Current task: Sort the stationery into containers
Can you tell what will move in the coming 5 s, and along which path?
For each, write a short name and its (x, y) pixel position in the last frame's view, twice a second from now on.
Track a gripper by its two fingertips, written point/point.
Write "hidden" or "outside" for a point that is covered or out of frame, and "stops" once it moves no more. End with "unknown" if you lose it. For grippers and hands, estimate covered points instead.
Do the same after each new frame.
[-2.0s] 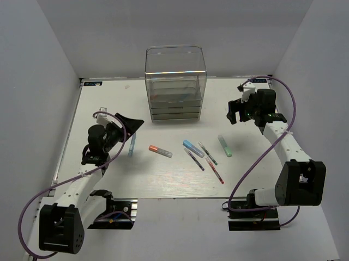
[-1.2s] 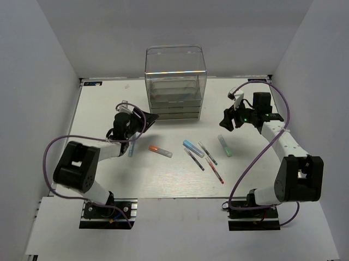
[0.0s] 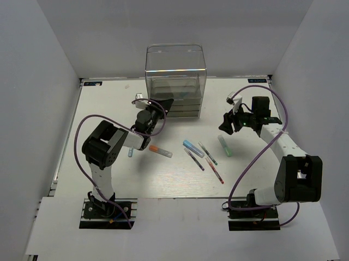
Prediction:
blue highlighter: (194, 148) (194, 148) (194, 148) (194, 148) (194, 148) (194, 148) (194, 148) (194, 146) (196, 123) (189, 106) (187, 99)
robot's right gripper: (219, 127)/(225, 121) (219, 129)/(225, 122) (219, 130)/(224, 123) (211, 137)/(215, 129) (200, 146)/(204, 138) (193, 150)/(197, 141) (194, 150)/(197, 144) (196, 150)/(198, 146) (195, 126)/(196, 122) (192, 109)/(194, 105) (190, 101)/(191, 98)

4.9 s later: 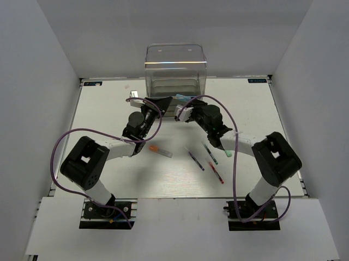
blue highlighter: (188, 99) (185, 97) (185, 96) (185, 91) (186, 89) (185, 91) (184, 89) stops
robot's right gripper: (190, 101)/(192, 98) (189, 99)/(190, 96) (189, 97)/(189, 94) (189, 89)/(190, 87) (189, 90)/(189, 87) (189, 91)/(188, 88) (189, 94)/(187, 88) (190, 108)/(190, 102) (201, 135)/(202, 130) (213, 146)/(220, 138) (223, 149)/(231, 143)

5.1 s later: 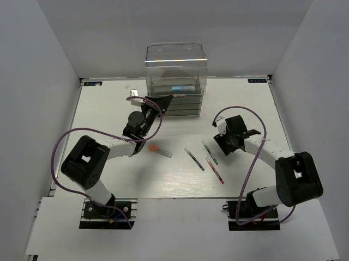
green highlighter: hidden (219, 145) (214, 128) (195, 111) (186, 95) (185, 90) (183, 92) (184, 95) (186, 94) (186, 91) (186, 91)
robot's right gripper: (224, 151)/(231, 145) (223, 152)/(225, 151) (218, 133)/(220, 130) (197, 114)/(197, 110) (193, 96)/(193, 93) (192, 90)/(192, 87) (191, 93)/(190, 91) (191, 93)/(190, 89) (191, 100)/(191, 95) (187, 129)/(186, 121) (178, 156)/(178, 146)

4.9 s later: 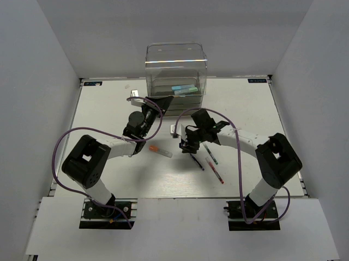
orange highlighter: (160, 151) (160, 151) (158, 150) (157, 150) (157, 150) (160, 150) (172, 139) (190, 116) (191, 103) (189, 96) (188, 93)
robot's right gripper: (182, 152)/(181, 144) (169, 164)/(171, 154) (167, 157)/(170, 146) (164, 159)/(167, 146) (161, 159)/(165, 147) (162, 155)/(163, 151) (178, 142)/(179, 138) (196, 121)/(197, 118) (198, 107)/(199, 104) (196, 98)/(197, 95) (195, 97)/(196, 93)

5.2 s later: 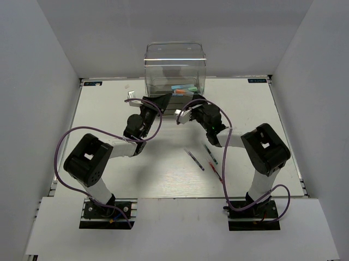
robot's left gripper: (169, 94)/(170, 93) (169, 94)/(170, 92) (169, 94)/(170, 93) (169, 94)/(170, 92) (169, 96)/(170, 93) (165, 106)/(168, 101) (166, 110)/(168, 106) (169, 111)/(171, 107) (171, 107)/(172, 104) (171, 106)/(171, 104) (170, 106)/(170, 106)
robot's right gripper: (195, 96)/(195, 93) (195, 96)/(194, 93) (194, 97)/(193, 93) (194, 99)/(193, 93) (192, 113)/(192, 106) (195, 127)/(196, 120) (200, 131)/(203, 128) (204, 134)/(204, 133) (205, 136)/(206, 135) (206, 138)/(207, 137) (205, 141)/(208, 137)

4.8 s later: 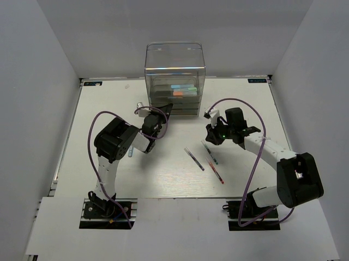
green pen: (209, 153) (209, 153) (209, 153) (210, 149) (208, 138) (192, 115) (181, 111) (178, 113) stops
purple pen: (194, 159) (194, 159) (194, 159) (194, 159) (194, 159) (194, 159) (194, 159) (194, 159) (194, 159) (195, 159) (194, 149)
robot's left gripper: (171, 104)/(171, 104) (168, 110)/(168, 109) (169, 113)/(170, 112) (169, 117)/(169, 117) (168, 125)/(171, 120) (165, 135)/(170, 130) (171, 139)/(180, 137) (183, 148)/(192, 146) (190, 157)/(199, 154) (193, 159)/(196, 158) (192, 158)/(193, 157)
robot's right gripper: (206, 139)/(207, 138) (206, 143)/(210, 139) (205, 147)/(209, 143) (206, 148)/(206, 148) (202, 135)/(202, 135) (186, 110)/(186, 110) (177, 108)/(177, 103) (188, 106)/(190, 103) (209, 121)/(211, 119) (213, 121)/(216, 119) (210, 134)/(223, 124)

